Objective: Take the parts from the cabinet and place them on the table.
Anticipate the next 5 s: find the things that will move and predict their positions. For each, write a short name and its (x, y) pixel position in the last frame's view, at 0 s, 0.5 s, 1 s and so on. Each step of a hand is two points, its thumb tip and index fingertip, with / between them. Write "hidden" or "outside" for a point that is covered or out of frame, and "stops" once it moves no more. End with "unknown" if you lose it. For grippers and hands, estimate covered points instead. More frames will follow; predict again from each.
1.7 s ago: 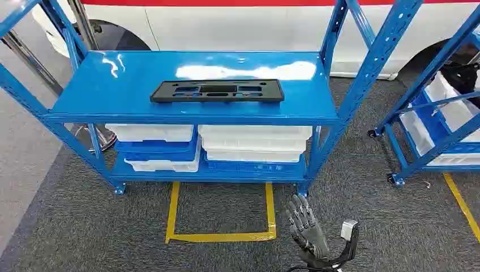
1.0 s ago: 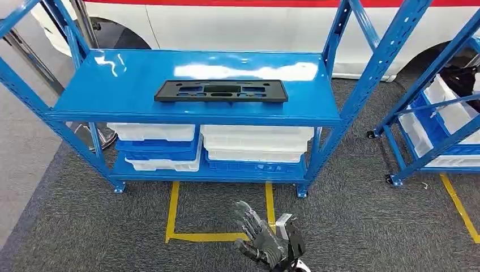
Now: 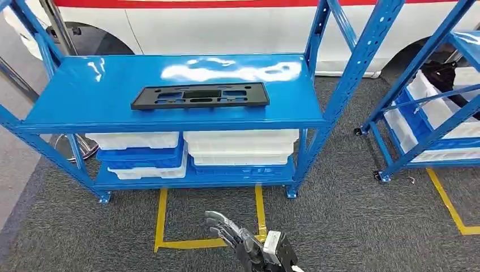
black license plate holder: (201, 95) (221, 96) (242, 97) (252, 98) (256, 98) (260, 98) (264, 99) (268, 101) (277, 101) (270, 104) (276, 107)

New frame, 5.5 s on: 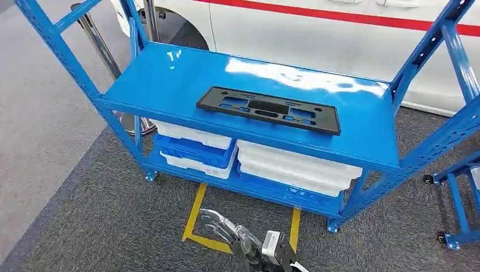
black license plate holder: (269, 110) (273, 118) (270, 128) (275, 151) (279, 171) (278, 177) (276, 183) (278, 185) stops
right robot hand: (244, 243)/(200, 210) (244, 243)/(200, 210) (245, 243)/(202, 209) (244, 243)/(201, 211) (244, 244)/(201, 213) (243, 245)/(201, 212) (242, 246)/(200, 211) (219, 249)/(220, 190) (230, 214)/(234, 166) (241, 209)/(242, 163) (258, 214)/(260, 168)

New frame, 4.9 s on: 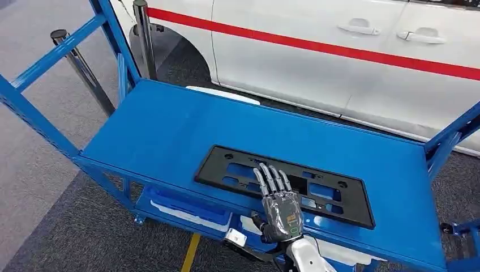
black license plate holder: (283, 186) (276, 185) (273, 184) (270, 182) (277, 180) (278, 180) (280, 183) (282, 187) (281, 188) (269, 181) (263, 178)
right robot hand: (253, 215)/(255, 169) (264, 213)/(266, 168) (267, 212)/(269, 167) (270, 211)/(271, 165) (272, 208)/(272, 167) (279, 206)/(276, 182) (280, 209)/(278, 185) (282, 212)/(279, 187) (282, 213)/(279, 189) (277, 210)/(274, 187) (273, 209)/(269, 186)

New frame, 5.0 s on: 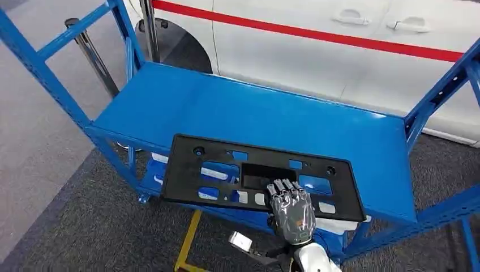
black license plate holder: (263, 178) (264, 176) (237, 177) (205, 180) (207, 191) (204, 193) (201, 195) (199, 197) (198, 197) (206, 204) (206, 208)
right robot hand: (273, 209)/(269, 186) (275, 207)/(272, 183) (260, 207)/(260, 186) (226, 216)/(233, 195) (217, 227)/(232, 210) (214, 230)/(229, 214) (211, 233)/(226, 217) (210, 232)/(225, 218) (210, 233)/(224, 219) (217, 241)/(233, 222) (218, 246)/(234, 225)

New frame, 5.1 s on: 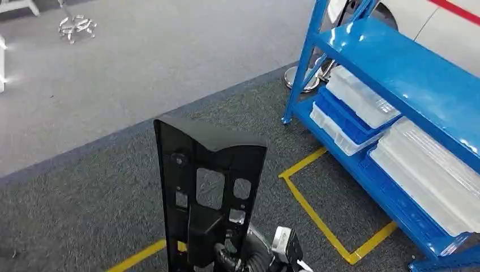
black license plate holder: (205, 209) (195, 208) (183, 207) (162, 204) (148, 202) (155, 203) (176, 205) (184, 199) (185, 196) (187, 187) (185, 180)
right robot hand: (218, 246)/(233, 226) (211, 245)/(225, 224) (202, 243)/(216, 222) (187, 243)/(200, 223) (176, 242)/(189, 222) (179, 243)/(193, 223) (194, 245)/(209, 226) (200, 240)/(216, 222) (200, 237)/(216, 219) (199, 233)/(215, 213) (196, 229)/(213, 209)

